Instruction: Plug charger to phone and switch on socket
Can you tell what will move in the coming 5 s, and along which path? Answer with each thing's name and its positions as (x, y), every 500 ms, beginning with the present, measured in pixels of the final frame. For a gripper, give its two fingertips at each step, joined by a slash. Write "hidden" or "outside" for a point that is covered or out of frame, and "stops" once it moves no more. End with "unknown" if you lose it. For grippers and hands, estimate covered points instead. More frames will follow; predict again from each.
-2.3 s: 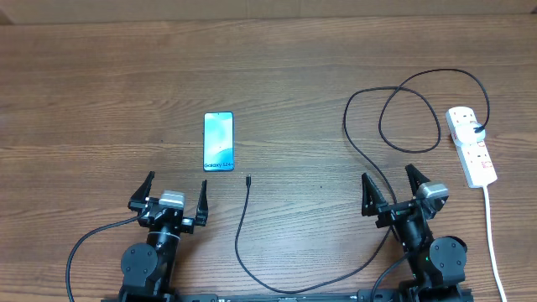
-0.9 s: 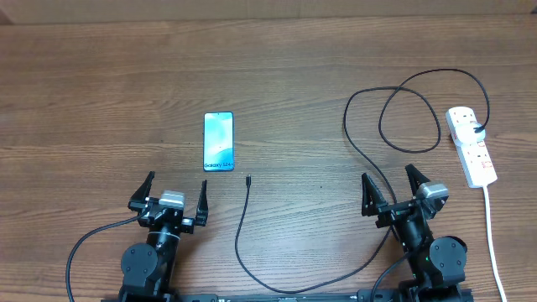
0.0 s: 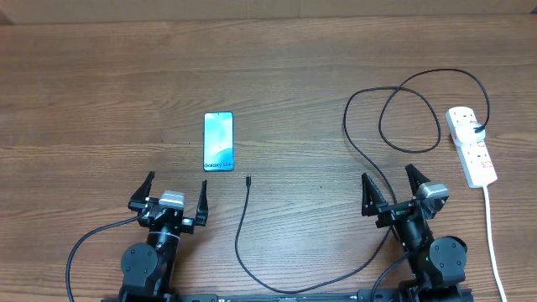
robot's left gripper: (155, 174)/(200, 182) (155, 174)/(200, 182) (153, 177)/(200, 186) (127, 154)/(184, 164) (163, 135)/(212, 136) (208, 140)/(218, 137) (202, 148)/(243, 142) (205, 154)/(243, 149) (202, 131)/(239, 128) (200, 140)/(236, 137) (202, 149)/(238, 145)
robot's right gripper: (366, 175)/(407, 167) (363, 177)/(403, 167) (357, 185)/(395, 169) (379, 156)/(426, 142) (363, 131)/(408, 127) (343, 159)/(382, 162) (331, 144)/(367, 148) (329, 137)/(364, 140) stops

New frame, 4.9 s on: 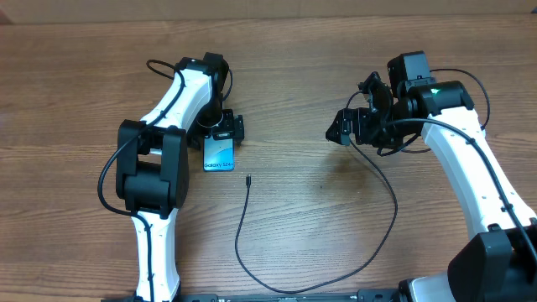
Galaxy smartphone with blue screen: (218, 141) (221, 142) (230, 141) (235, 139) (235, 139) (235, 139) (237, 138) (237, 138) (237, 139) (237, 143) (238, 144)
robot's left gripper: (202, 149)/(238, 144) (207, 151)/(242, 144) (216, 151)/(250, 142) (220, 142)/(254, 133) (219, 142)/(254, 134) (219, 142)/(255, 139) (221, 142)/(254, 139) (218, 139)/(254, 137) (224, 137)/(249, 137) (224, 141)/(249, 140) (225, 143)/(250, 140)
robot's right gripper: (329, 137)/(364, 139) (329, 137)/(364, 140) (329, 137)/(364, 139) (329, 137)/(364, 139) (329, 137)/(364, 139) (329, 137)/(364, 139) (329, 137)/(364, 139) (329, 137)/(364, 140) (329, 137)/(364, 140) (329, 129)/(364, 131) (311, 138)/(341, 142)

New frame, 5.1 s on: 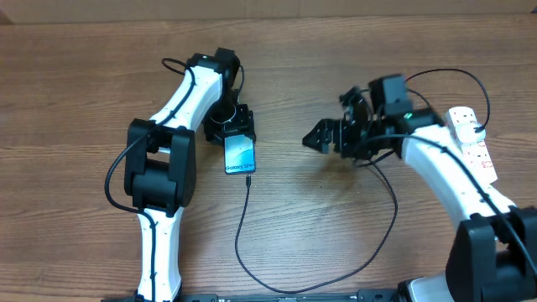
Galaxy smartphone with blue screen: (238, 144) (253, 148) (260, 151) (262, 152) (265, 153) (268, 141) (272, 126) (276, 111) (277, 107) stops
robot's left gripper: (227, 143)/(252, 139) (244, 148)/(268, 142) (249, 151)/(273, 146) (253, 152)/(278, 148) (255, 152)/(282, 149) (254, 147)/(287, 139) (279, 113)/(294, 104) (290, 99)/(294, 92) (295, 95)/(297, 91) (296, 94)/(296, 93) (303, 97)/(303, 97)
robot's right gripper: (304, 143)/(333, 148) (262, 164)/(287, 169) (256, 156)/(274, 160) (256, 159)/(269, 162) (264, 163)/(267, 164) (264, 155)/(264, 155) (275, 134)/(275, 134) (273, 126)/(273, 126) (271, 121)/(271, 121) (271, 120)/(271, 120) (269, 109)/(271, 126)

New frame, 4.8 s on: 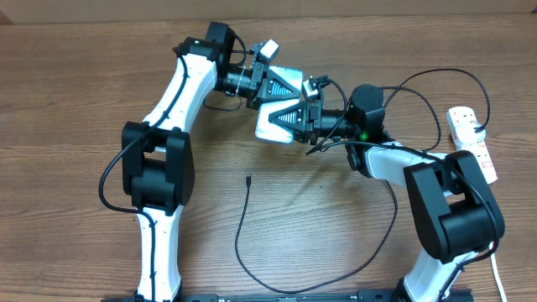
Galaxy smartphone with blue screen: (279, 105) (271, 108) (222, 105) (188, 105) (194, 128) (194, 137) (188, 138) (183, 138) stops
robot's left gripper: (300, 95)/(300, 95) (285, 97)/(286, 97) (235, 93)/(235, 92) (200, 94)/(200, 94) (209, 122)/(209, 122) (193, 129)/(193, 129) (192, 129)/(192, 129) (192, 129)/(192, 129) (187, 127)/(187, 127) stops
robot's right gripper: (269, 117)/(270, 124) (282, 103)/(282, 121) (292, 131)/(305, 154) (315, 132)/(353, 144) (281, 147)/(302, 148) (243, 198)/(262, 196) (285, 189)/(287, 190) (268, 188)/(288, 189) (251, 194)/(277, 194) (277, 188)/(302, 189) (290, 179)/(315, 185)

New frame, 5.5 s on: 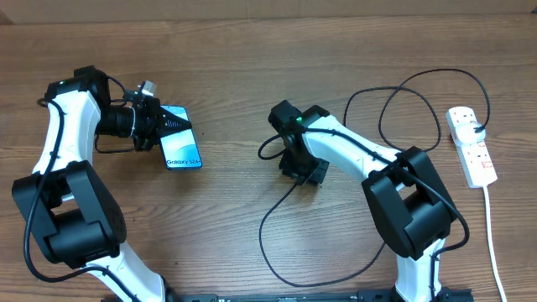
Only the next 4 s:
Galaxy smartphone with blue screen: (179, 137) (179, 137) (179, 137) (179, 137) (179, 137) (179, 134) (182, 122) (183, 121) (189, 122)
black charger cable plug: hidden hidden hidden hidden hidden hidden (253, 164) (229, 170) (216, 171)
robot's left gripper: (188, 128)/(188, 127) (188, 128)/(188, 128) (188, 128)/(188, 128) (188, 128)/(188, 128) (188, 128)/(188, 128) (189, 125)/(189, 125) (194, 102)/(194, 102) (195, 103)/(195, 103) (203, 104)/(203, 103)
robot's right gripper: (297, 176)/(309, 181) (298, 176)/(311, 180) (300, 175)/(307, 177) (304, 175)/(304, 175) (298, 174)/(305, 176) (291, 174)/(291, 174) (260, 169)/(260, 169) (232, 181)/(232, 181) (218, 180)/(218, 180)

